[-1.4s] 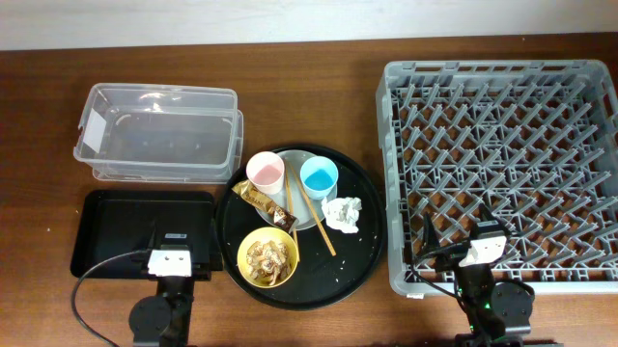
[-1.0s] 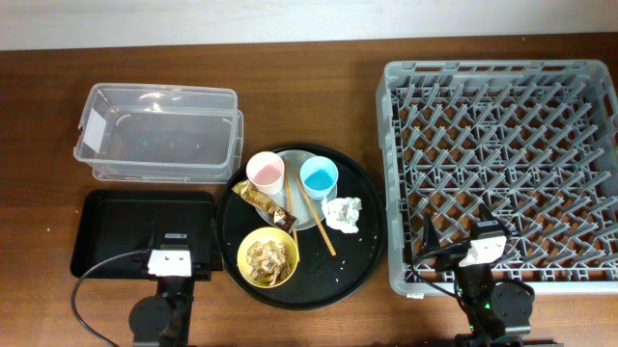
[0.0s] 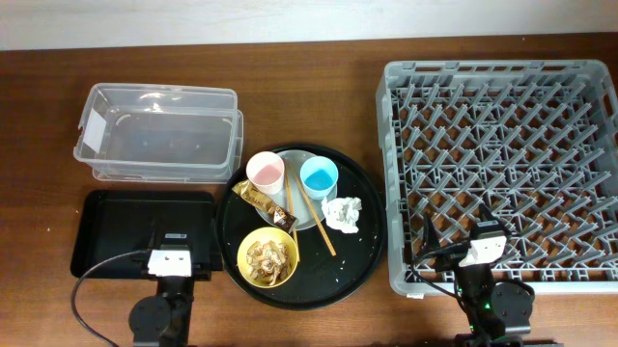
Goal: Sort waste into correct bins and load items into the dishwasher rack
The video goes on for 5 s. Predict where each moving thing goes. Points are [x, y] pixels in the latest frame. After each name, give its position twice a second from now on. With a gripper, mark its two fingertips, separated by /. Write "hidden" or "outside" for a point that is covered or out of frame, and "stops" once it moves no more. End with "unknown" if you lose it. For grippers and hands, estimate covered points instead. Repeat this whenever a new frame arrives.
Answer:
gold snack wrapper: [264, 205] [264, 205] [264, 205] [264, 205] [267, 204] [265, 203] [254, 187] [197, 162] [182, 154] [181, 150] [180, 148]
robot's left gripper: [158, 219]/[212, 220] [163, 215]/[217, 219] [217, 188]/[238, 192] [233, 212]/[254, 201] [248, 204]/[262, 197] [249, 206]/[259, 201] [247, 195]/[247, 195] [164, 140]/[164, 140] [155, 134]/[159, 131] [294, 205]/[337, 213] [319, 211]/[357, 221]

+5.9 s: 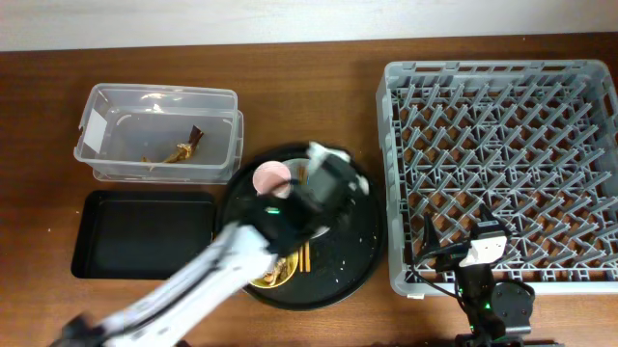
crumpled white napkin: [346, 173] hidden hidden hidden [177, 156] stops
yellow bowl: [267, 257] [267, 257] [267, 257] [267, 257] [267, 257] [267, 257] [267, 257] [267, 257] [267, 257] [266, 257] [250, 253]
robot's left gripper: [342, 205]/[342, 205] [161, 137]/[203, 114] [181, 141]/[224, 125] [220, 215]/[269, 207] [249, 202]/[282, 193] [305, 231]/[339, 220] [280, 251]/[327, 236] [274, 244]/[321, 232] [288, 246]/[300, 245] [287, 256]/[294, 256] [285, 258]/[285, 258]

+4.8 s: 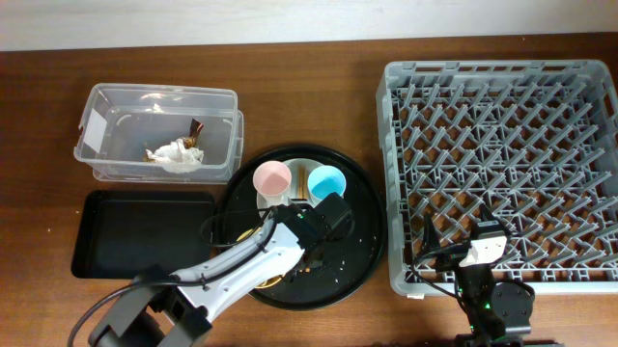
yellow bowl: [263, 257] [230, 247] [160, 250] [144, 233] [141, 211] [144, 197] [188, 212] [256, 243] [269, 263] stops
food scraps: [263, 261] hidden [146, 254] [144, 251] [141, 246] [141, 242] stops
robot's left gripper: [288, 255]/[288, 255] [256, 242]/[256, 242] [175, 229]/[175, 229] [158, 205]/[158, 205] [128, 198]/[128, 198] [137, 192]/[137, 192] [174, 196]/[174, 196] [275, 232]/[275, 232] [274, 254]/[296, 254] [253, 183]/[274, 179] [260, 183]/[260, 183]

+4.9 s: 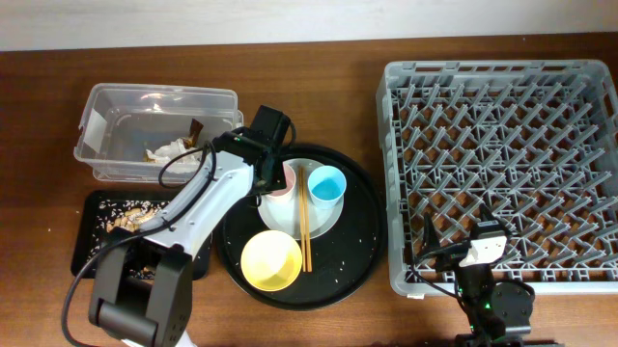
pink cup: [278, 183] [263, 153] [300, 177] [331, 199] [363, 181] [394, 136] [442, 96] [417, 126] [416, 136] stops
blue cup: [326, 186] [326, 186] [326, 186] [326, 186] [326, 186] [326, 186] [326, 186] [326, 186] [326, 186] [323, 187] [309, 138]
robot's left gripper: [260, 184]/[261, 184] [241, 152]/[241, 152] [278, 170]/[278, 170] [326, 198]/[326, 198] [327, 194]/[328, 196] [287, 178]/[304, 183] [253, 179]/[274, 182] [258, 183]/[278, 185] [281, 176]/[301, 175] [311, 189]/[311, 189] [290, 133]/[290, 133]
robot's right gripper: [427, 213]/[477, 206] [436, 210]/[487, 207] [387, 247]/[383, 197] [359, 236]/[352, 191] [344, 227]/[339, 200] [379, 182]/[380, 157] [450, 101]/[471, 108] [407, 123]/[438, 124] [425, 133]/[477, 133] [424, 134]/[475, 134] [400, 151]/[443, 151]

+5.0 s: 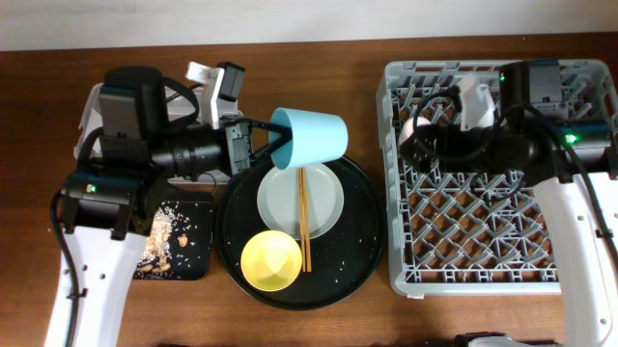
blue cup: [309, 138] [327, 157] [346, 168] [346, 163] [364, 149] [403, 182] [420, 200] stops
robot's left gripper: [290, 133]/[290, 133] [309, 148]/[309, 148] [331, 158]/[331, 158] [330, 156]/[330, 156] [307, 162]/[316, 165] [266, 172]/[280, 173] [262, 176]/[276, 177] [205, 184]/[220, 182] [135, 201]/[190, 185] stops
robot's right gripper: [400, 151]/[443, 151] [381, 186]/[373, 148] [349, 201]/[336, 165] [349, 188]/[339, 155] [357, 158]/[357, 136] [419, 191]/[444, 190] [415, 197]/[443, 196] [396, 184]/[436, 183] [251, 280]/[275, 252] [237, 284]/[253, 264] [240, 277]/[253, 261]

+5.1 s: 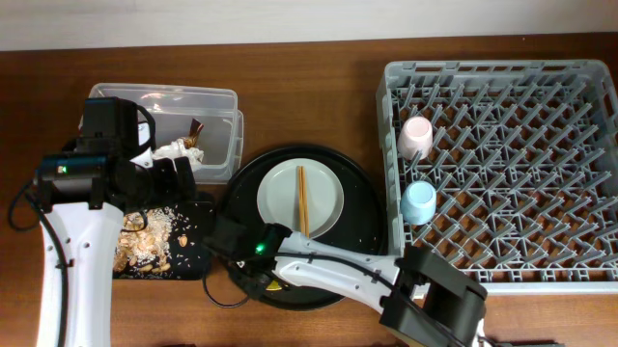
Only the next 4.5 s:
yellow bowl: [271, 260] [263, 250] [323, 204] [395, 159] [467, 113] stops
robot's right gripper: [246, 280]/[258, 265] [244, 283]/[244, 283] [442, 60]/[442, 60] [470, 92]/[470, 92] [523, 99]/[540, 112] [322, 196]/[337, 194] [310, 209]/[319, 208] [309, 209]/[317, 208] [303, 203]/[311, 203] [299, 200]/[308, 201]

